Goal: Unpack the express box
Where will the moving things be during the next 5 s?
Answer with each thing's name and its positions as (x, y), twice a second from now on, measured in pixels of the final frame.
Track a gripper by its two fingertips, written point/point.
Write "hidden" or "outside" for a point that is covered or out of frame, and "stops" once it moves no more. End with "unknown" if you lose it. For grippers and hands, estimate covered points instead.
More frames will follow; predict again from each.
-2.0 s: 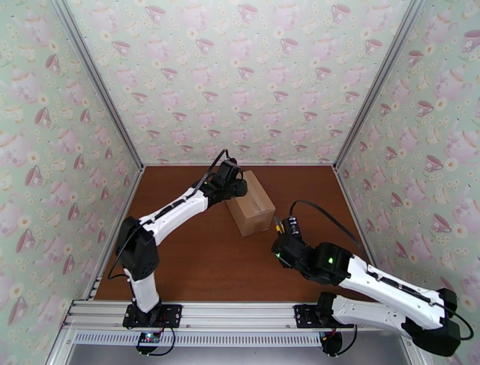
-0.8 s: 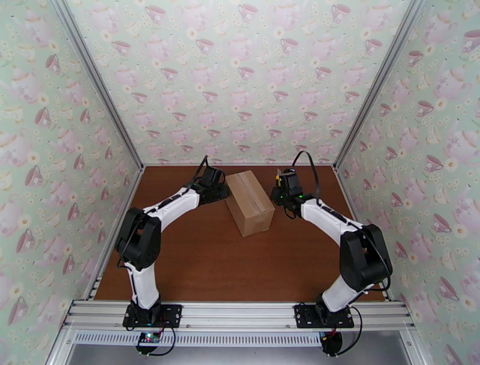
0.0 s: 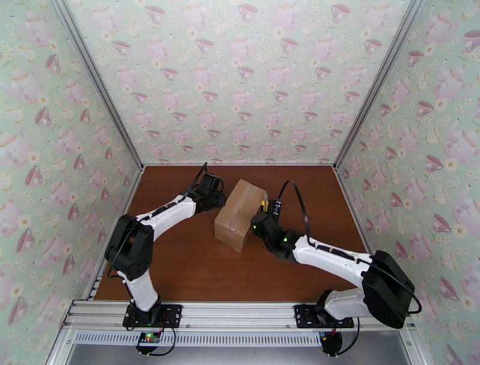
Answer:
brown cardboard box: (241, 215) (239, 218) (239, 218) (239, 218) (240, 218) (239, 222) (236, 223) (235, 225) stops
yellow utility knife: (265, 207) (273, 204) (285, 183) (270, 174) (268, 175) (275, 187) (277, 201) (277, 209) (279, 212) (289, 198) (272, 188)
left gripper: (224, 200)/(224, 200) (217, 203)/(217, 203) (208, 224)/(208, 224) (214, 242)/(214, 242) (221, 237)/(221, 237) (214, 229)/(214, 229) (208, 219)/(208, 219) (203, 220)/(203, 220) (198, 224)/(198, 224) (200, 237)/(200, 237) (211, 237)/(211, 237)
right gripper: (259, 219)/(263, 219) (268, 216)/(272, 217) (279, 196)/(283, 197) (266, 186)/(270, 186) (263, 186)/(267, 186) (270, 201)/(274, 201) (271, 216)/(274, 217) (271, 224)/(275, 225) (273, 227)/(277, 228) (283, 213)/(287, 214) (266, 202)/(270, 202)

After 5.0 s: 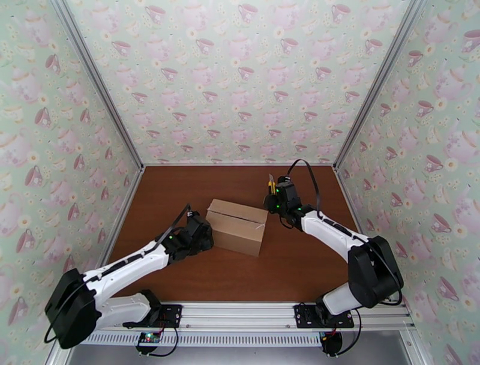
yellow utility knife: (272, 188) (269, 192) (267, 201) (272, 202) (275, 202) (276, 204) (276, 204) (278, 217) (273, 241) (271, 245) (269, 248)
left gripper: (211, 237)/(211, 237) (209, 230)/(209, 230) (201, 222)/(201, 222) (200, 215)/(200, 215) (225, 205)/(225, 205) (228, 207)/(228, 207) stops
right gripper: (266, 201)/(270, 201) (263, 206)/(267, 206) (261, 215)/(265, 215) (265, 217)/(269, 217) (267, 217)/(271, 217) (269, 219)/(273, 219) (269, 220)/(273, 220) (272, 234)/(276, 234) (272, 257)/(275, 256) (271, 260)/(275, 259) (270, 262)/(274, 261)

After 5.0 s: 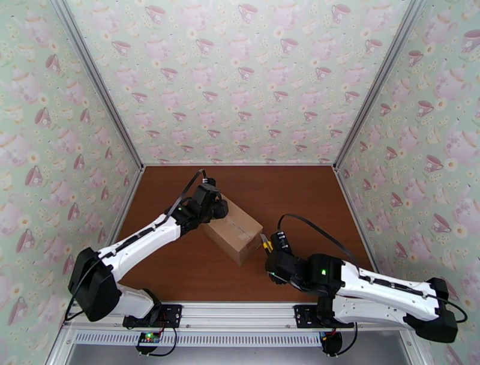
left gripper: (226, 210)/(226, 210) (226, 210)/(226, 210) (226, 210)/(226, 210) (226, 210)/(226, 210) (226, 210)/(226, 210) (226, 210)/(226, 210) (225, 210)/(225, 210) (225, 209)/(225, 209) (224, 207)/(224, 207) (223, 213)/(223, 213) (228, 237)/(228, 237)

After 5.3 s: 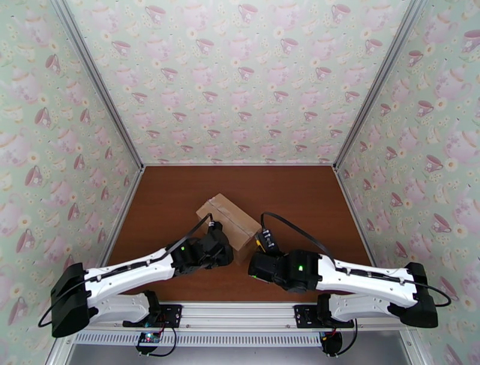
yellow utility knife: (262, 247) (262, 246) (259, 246) (254, 248) (256, 249) (262, 250) (269, 248) (280, 237) (270, 215) (247, 201) (246, 201)
left gripper: (232, 251)/(232, 251) (235, 249)/(235, 249) (235, 247)/(235, 247) (234, 243)/(234, 243) (231, 241)/(231, 241) (225, 238)/(225, 238) (220, 233)/(220, 233) (217, 213)/(217, 213) (238, 203)/(238, 205) (247, 195)/(247, 202) (246, 194)/(245, 201)
right gripper: (261, 258)/(265, 257) (260, 258)/(264, 256) (257, 258)/(261, 257) (254, 260)/(258, 258) (257, 260)/(261, 259) (264, 262)/(267, 261) (271, 260)/(274, 259) (281, 251)/(284, 249) (272, 229)/(276, 228) (252, 217)/(256, 216) (249, 217)/(253, 216)

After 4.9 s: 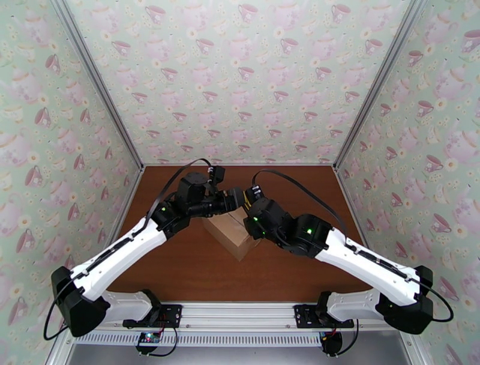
yellow utility knife: (246, 201) (245, 202) (245, 202) (244, 201) (243, 200) (235, 189) (225, 161) (225, 154) (227, 153) (229, 153) (231, 154)
left gripper: (246, 195)/(245, 201) (245, 194)/(245, 199) (245, 194)/(245, 196) (246, 193)/(246, 195) (247, 192)/(247, 194) (233, 174)/(233, 177) (218, 146)/(219, 148) (216, 140)/(217, 142) (217, 139)/(218, 141) (220, 140)/(222, 142) (223, 142)/(225, 144)
right gripper: (250, 217)/(253, 216) (248, 218)/(252, 216) (248, 218)/(252, 216) (245, 219)/(252, 216) (239, 222)/(247, 216) (253, 210)/(253, 214) (259, 174)/(260, 178) (256, 163)/(256, 168) (251, 158)/(250, 165) (247, 155)/(245, 163) (242, 154)/(242, 160)

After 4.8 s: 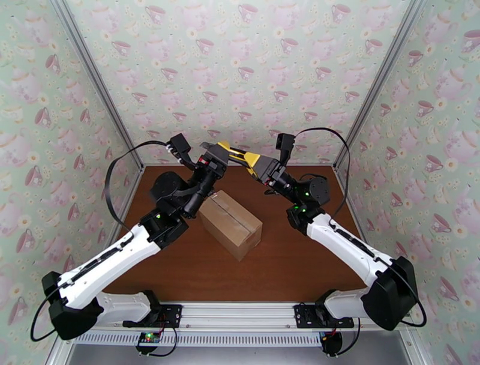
brown cardboard box: (230, 225) (230, 225) (230, 225) (230, 225) (230, 225) (230, 225) (230, 225) (232, 225) (238, 228) stops
yellow utility knife: (231, 154) (230, 154) (229, 156) (232, 158) (245, 163) (252, 166) (260, 170) (266, 173) (269, 176) (267, 185) (266, 190)
left gripper: (223, 142)/(225, 144) (223, 142)/(224, 144) (221, 146)/(220, 151) (218, 165)/(217, 168) (208, 186)/(208, 188) (209, 188)/(209, 189) (209, 190)/(209, 191) (213, 192)/(213, 192) (223, 192)/(223, 192) (224, 191)/(224, 191) (214, 189)/(214, 189)
right gripper: (245, 154)/(244, 162) (240, 155)/(241, 158) (238, 156)/(239, 159) (240, 157)/(241, 160) (248, 161)/(248, 164) (255, 165)/(255, 168) (262, 169)/(262, 172) (268, 173)/(268, 176) (272, 175)/(271, 178) (271, 184)/(270, 188) (271, 190)/(270, 193)

